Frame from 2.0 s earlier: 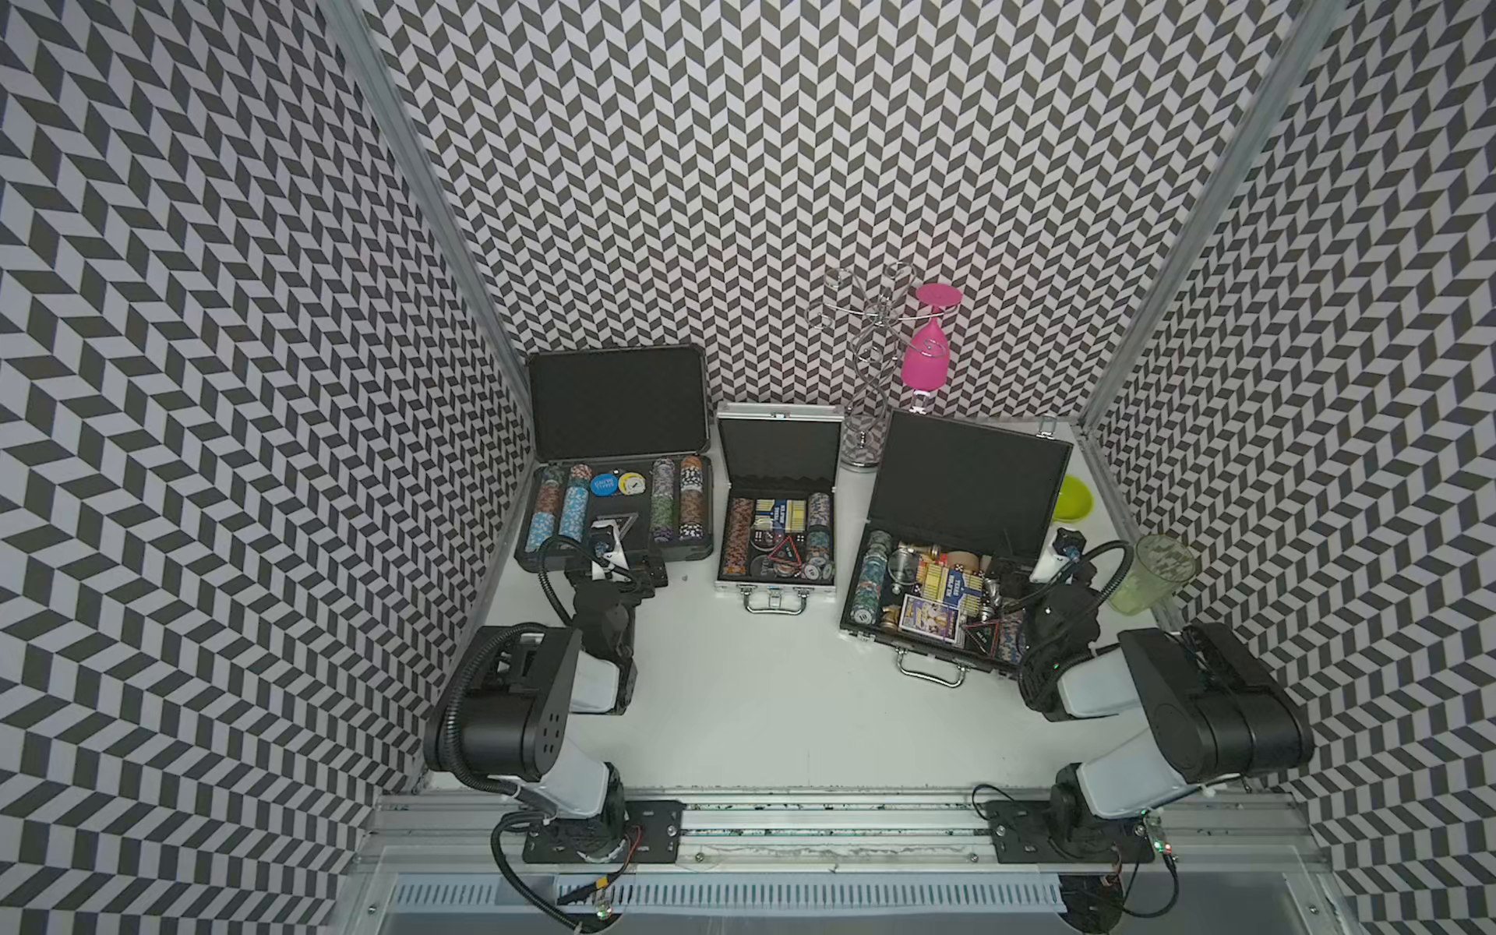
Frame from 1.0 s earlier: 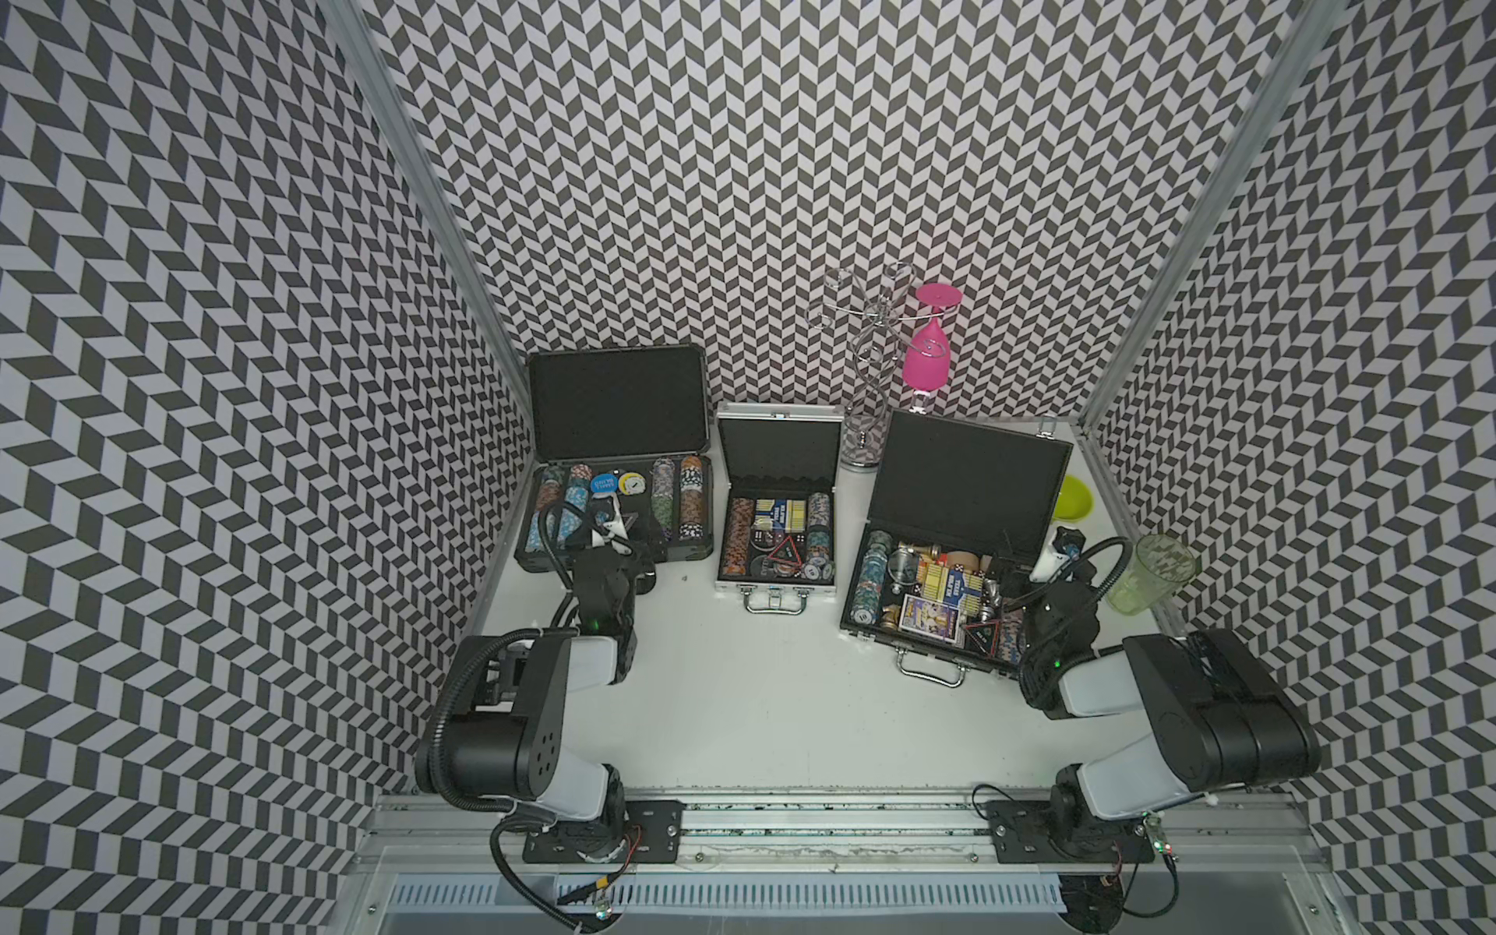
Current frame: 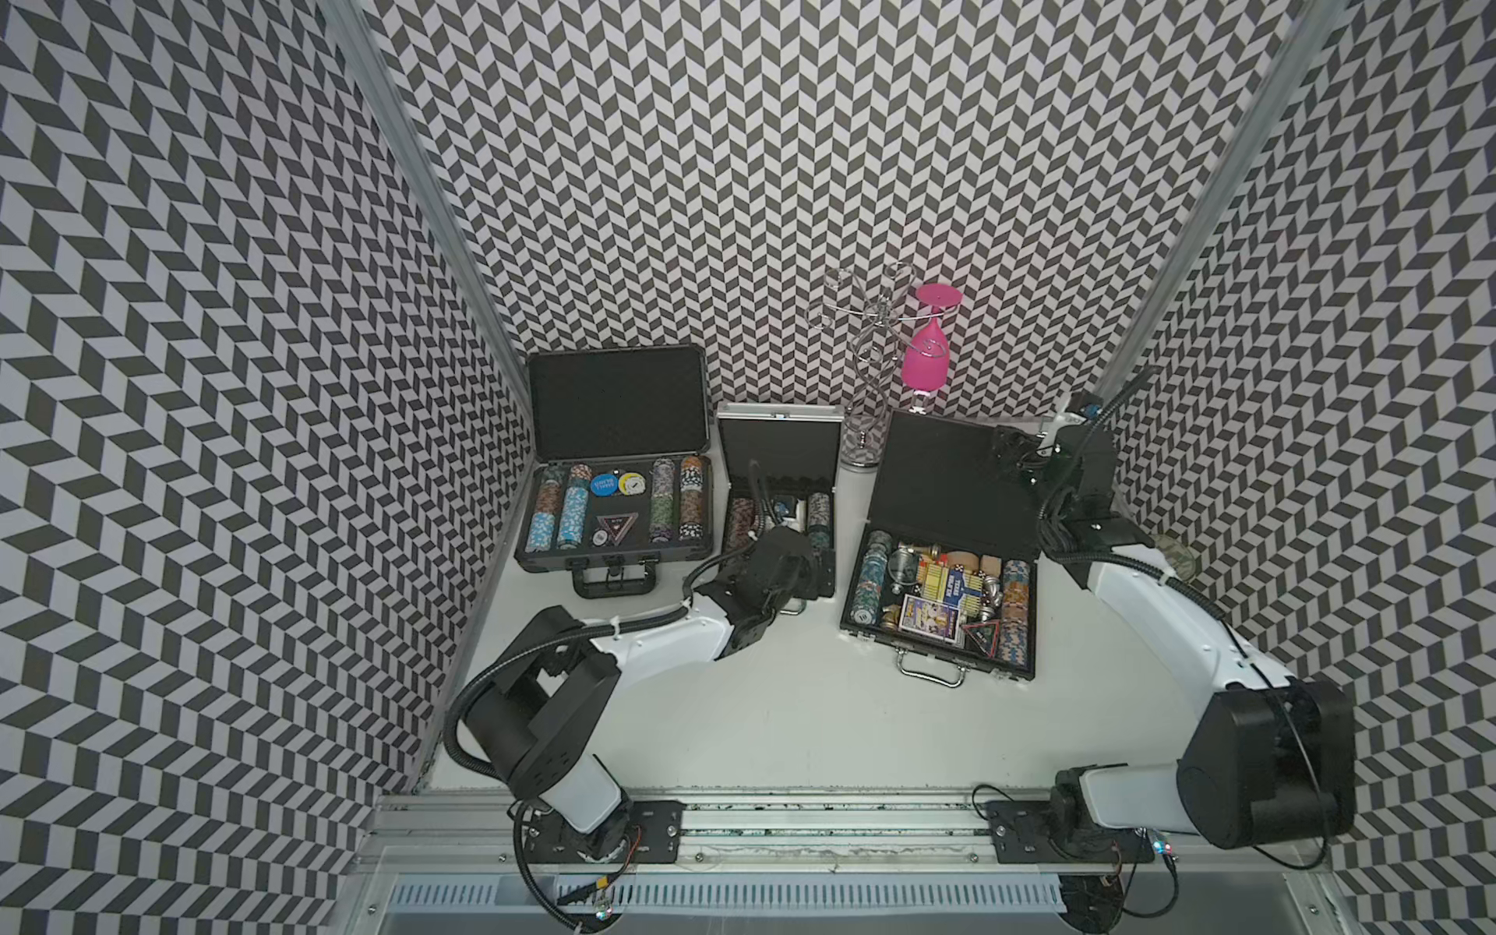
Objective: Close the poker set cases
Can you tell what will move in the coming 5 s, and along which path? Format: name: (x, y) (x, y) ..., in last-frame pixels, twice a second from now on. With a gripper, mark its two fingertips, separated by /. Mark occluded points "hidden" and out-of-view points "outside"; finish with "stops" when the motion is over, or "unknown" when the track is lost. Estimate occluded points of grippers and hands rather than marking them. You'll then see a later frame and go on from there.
robot's left gripper: (777, 546)/(829, 551) (822, 580)/(853, 583) (834, 608)/(851, 610) stops
robot's right gripper: (998, 429)/(1038, 446) (977, 435)/(1010, 451) (971, 433)/(1004, 448) (976, 408)/(1000, 425) (988, 432)/(1000, 456) (995, 429)/(999, 448) (991, 431)/(992, 449) (990, 431)/(990, 432) (995, 432)/(995, 434) (998, 410)/(1001, 432) (989, 413)/(990, 435)

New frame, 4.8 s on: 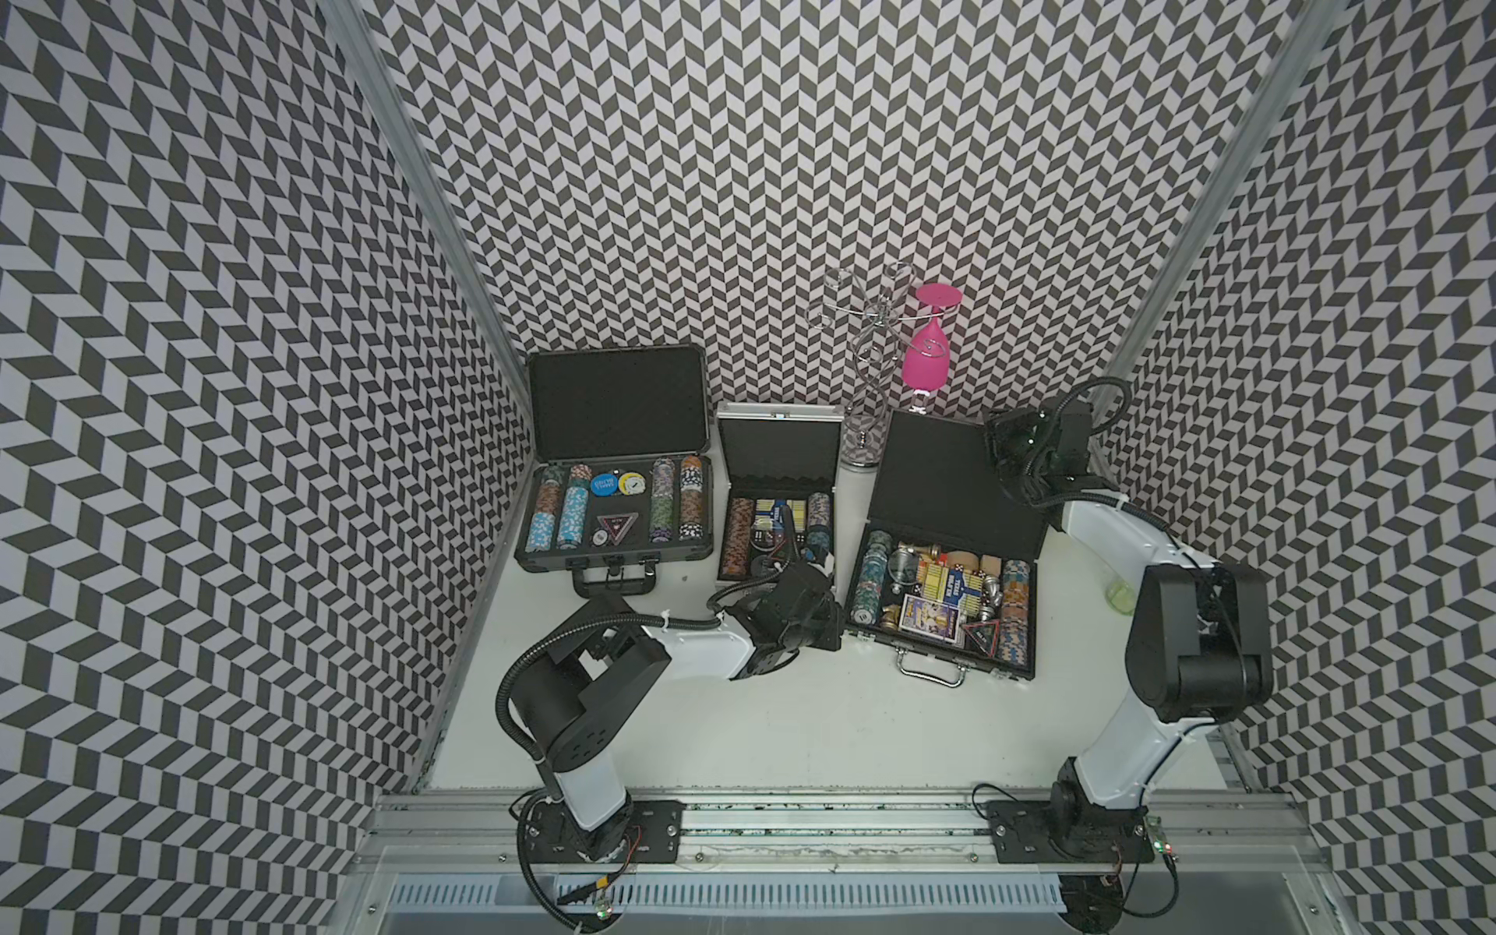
black poker case with silver handle: (954, 545) (954, 545) (954, 545) (953, 546) (951, 554) (949, 561) (945, 583) stops
robot's left gripper: (834, 614)/(843, 615) (834, 614)/(843, 615) (833, 613)/(842, 615) (832, 613)/(842, 614) (825, 616)/(837, 617) (807, 583)/(831, 584) (791, 554)/(816, 552) (803, 544)/(832, 543) (802, 552)/(835, 553) (809, 557)/(842, 559) (835, 592)/(868, 600)
robot's right gripper: (987, 410)/(989, 431) (991, 416)/(990, 437) (990, 412)/(989, 428) (987, 422)/(986, 424) (987, 431)/(987, 434) (985, 477)/(984, 480) (974, 527)/(977, 541) (951, 579)/(964, 601) (950, 568)/(971, 590) (957, 544)/(983, 566) (960, 584)/(986, 594)

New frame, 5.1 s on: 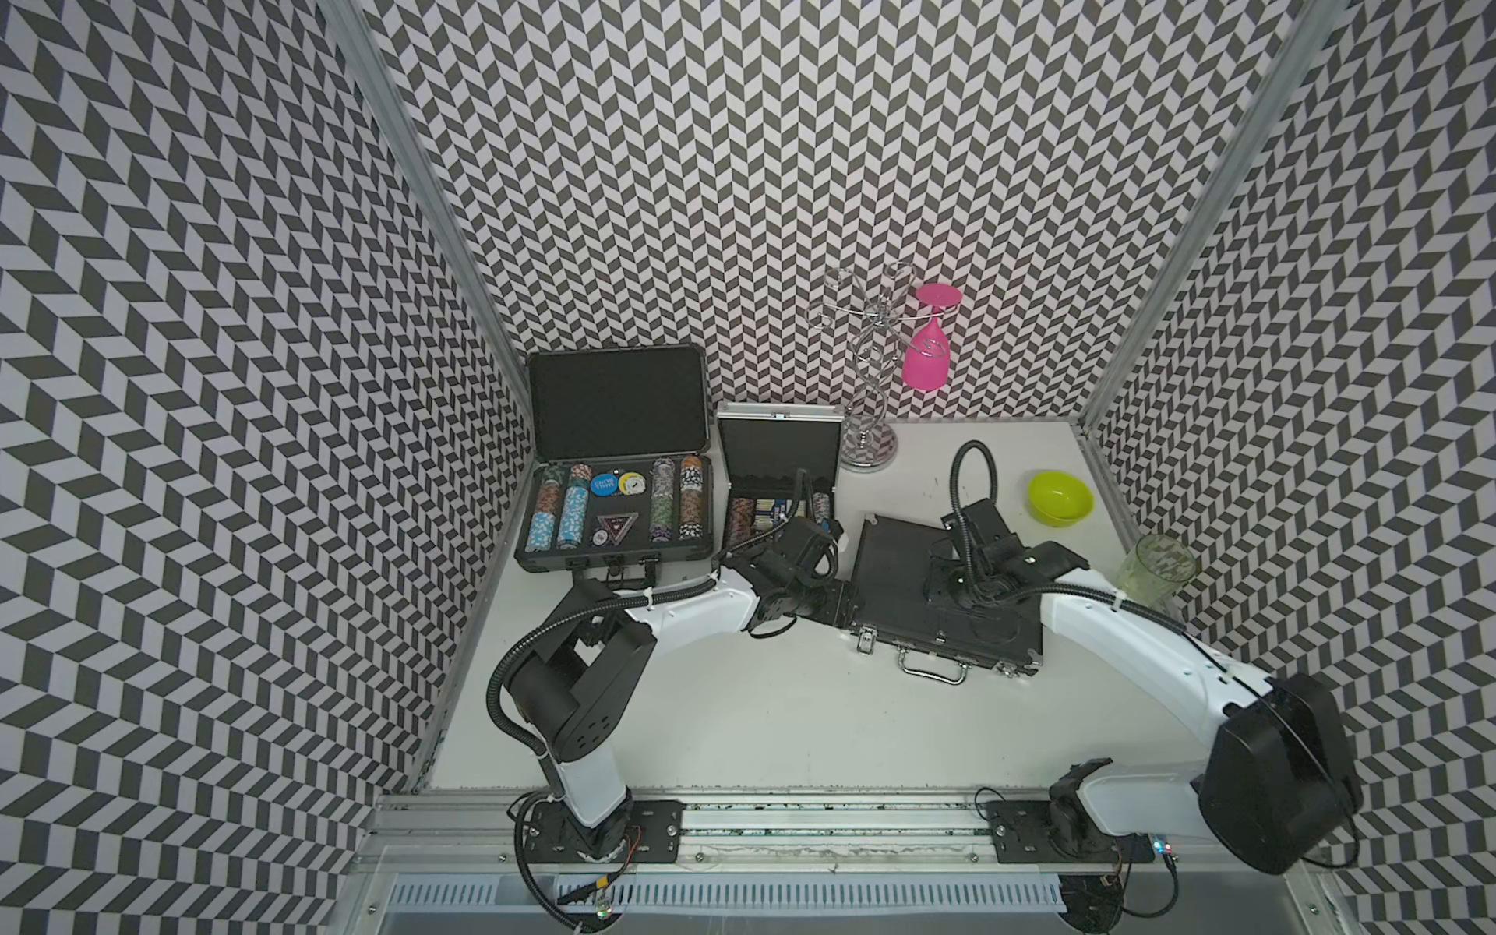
robot's left gripper: (829, 599)/(863, 608) (813, 632)/(842, 638) (824, 649)/(854, 656) (832, 647)/(860, 653) (834, 637)/(860, 641) (843, 641)/(860, 644) (837, 646)/(857, 649) (823, 637)/(846, 639) (817, 627)/(841, 628) (808, 635)/(839, 635) (823, 641)/(845, 644)
robot's right gripper: (926, 588)/(950, 594) (879, 597)/(881, 597) (871, 603)/(872, 603) (873, 603)/(874, 603) (873, 603)/(874, 603) (875, 602)/(876, 602) (875, 601)/(876, 601) (887, 607)/(888, 607) (879, 599)/(881, 598) (877, 614)/(878, 614) (877, 619)/(878, 619)

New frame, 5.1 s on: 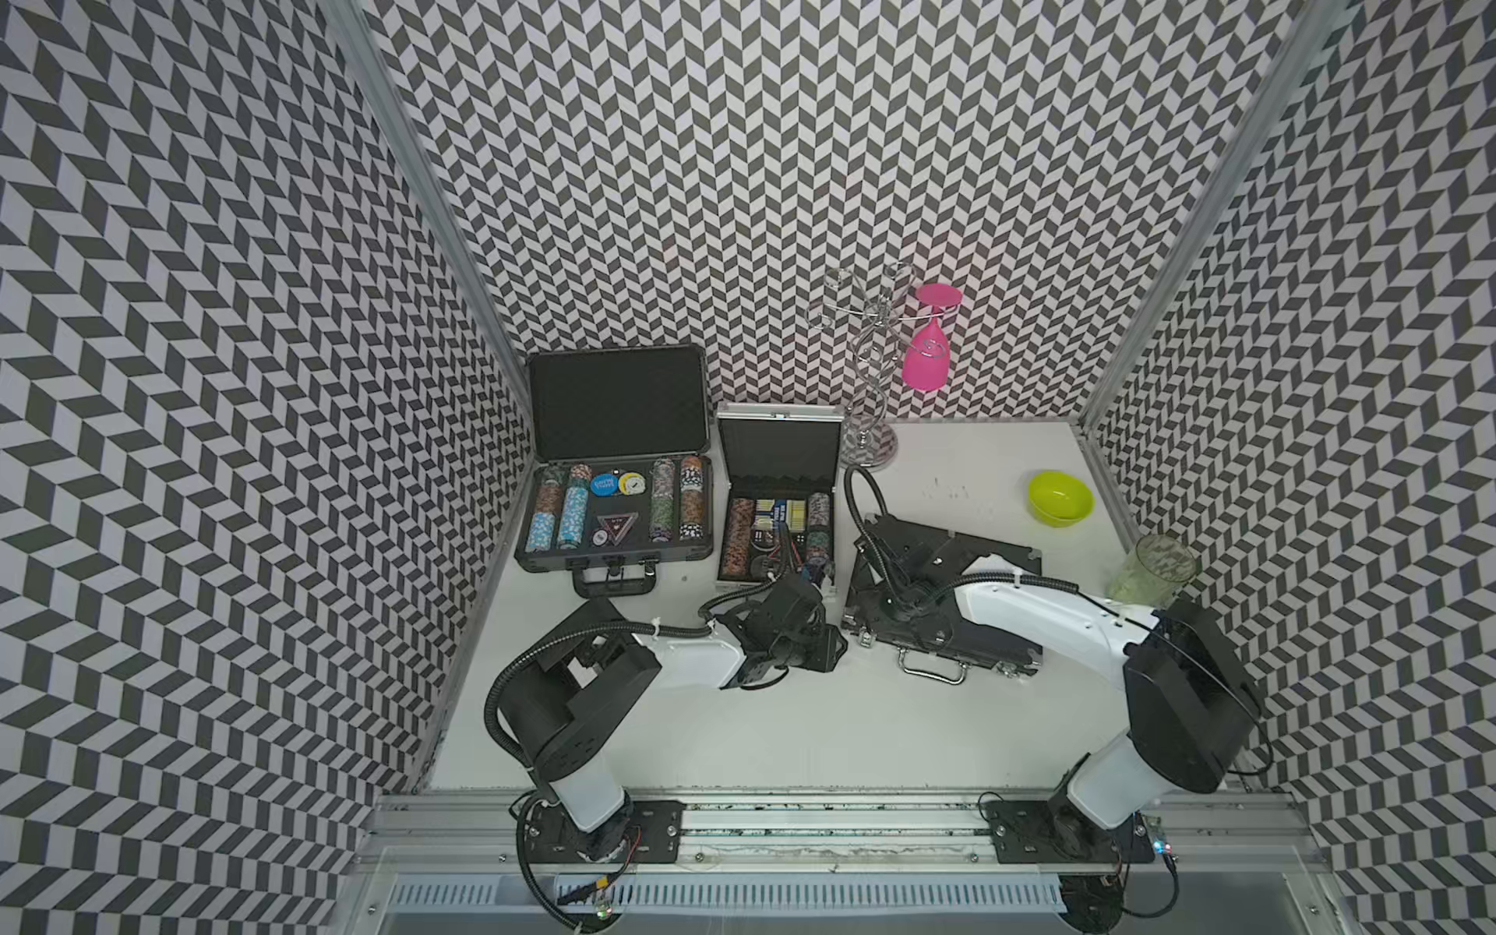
robot's left gripper: (826, 642)/(845, 645) (845, 666)/(862, 663) (852, 649)/(873, 638) (865, 633)/(891, 614) (865, 640)/(892, 618) (869, 639)/(896, 614) (866, 644)/(895, 618) (859, 650)/(889, 624) (862, 649)/(890, 622) (868, 665)/(896, 637) (873, 663)/(901, 632)
robot's right gripper: (877, 619)/(878, 619) (877, 618)/(878, 618) (882, 606)/(884, 606) (917, 515)/(950, 519) (923, 509)/(963, 511) (920, 518)/(955, 521) (918, 518)/(949, 522) (917, 520)/(946, 524) stops

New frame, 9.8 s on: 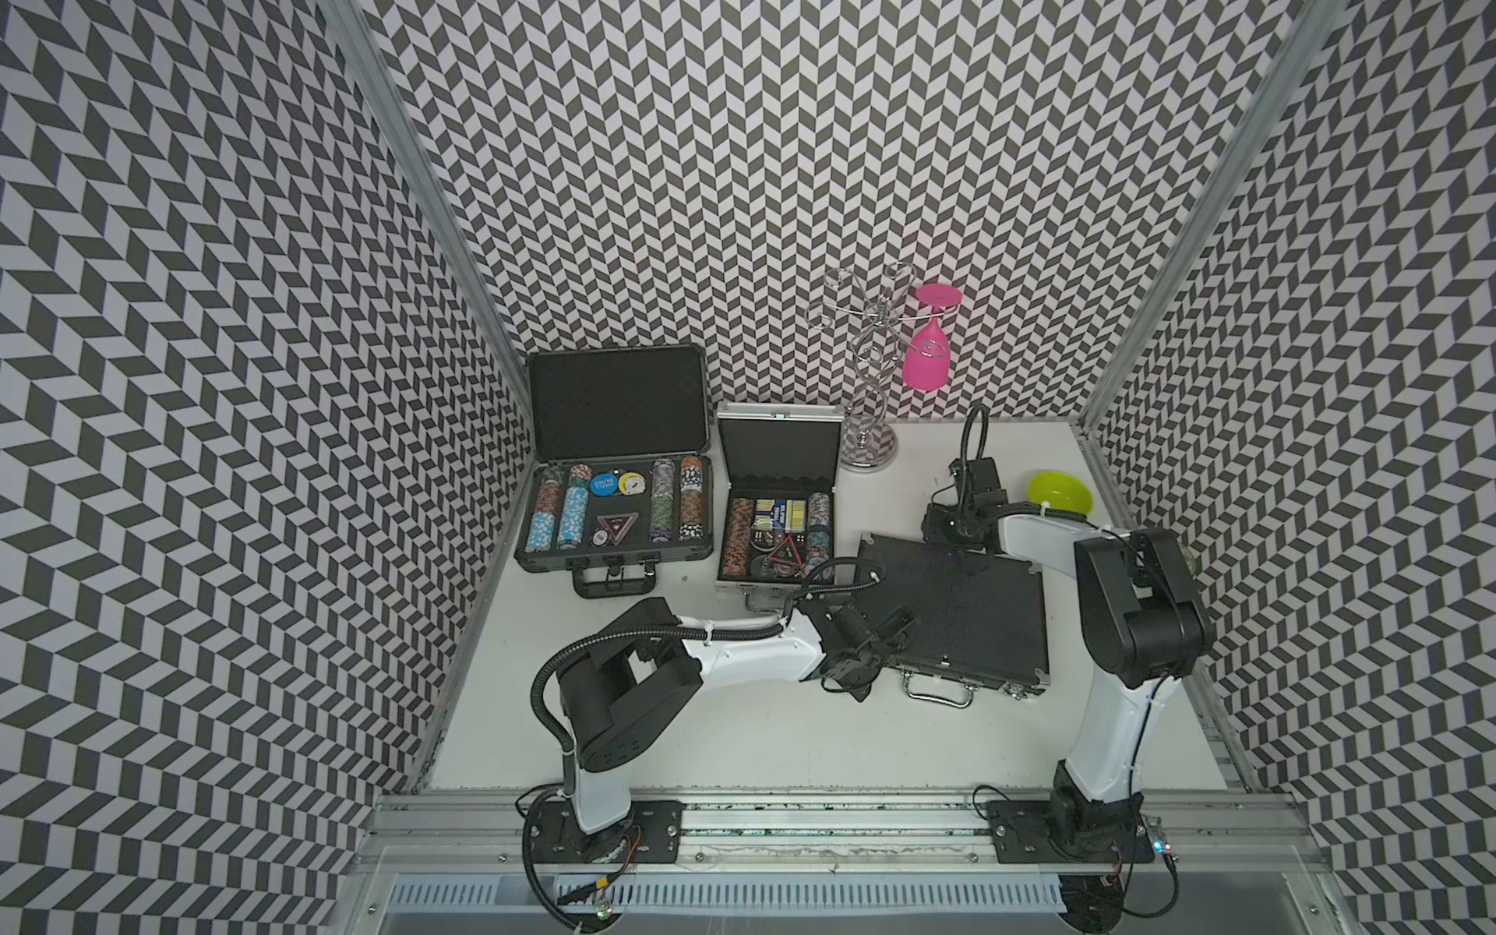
robot's left gripper: (869, 672)/(901, 628) (871, 668)/(901, 625) (853, 671)/(890, 627) (844, 670)/(883, 626) (812, 631)/(855, 594) (792, 540)/(843, 532) (835, 512)/(873, 523) (858, 514)/(895, 533) (860, 526)/(895, 545) stops
robot's right gripper: (920, 531)/(936, 534) (920, 532)/(933, 534) (918, 540)/(932, 542) (915, 544)/(929, 546) (907, 546)/(938, 549) (892, 575)/(929, 572) (881, 633)/(918, 621) (866, 674)/(907, 650) (855, 689)/(905, 658) (855, 688)/(908, 655) (864, 687)/(917, 656)

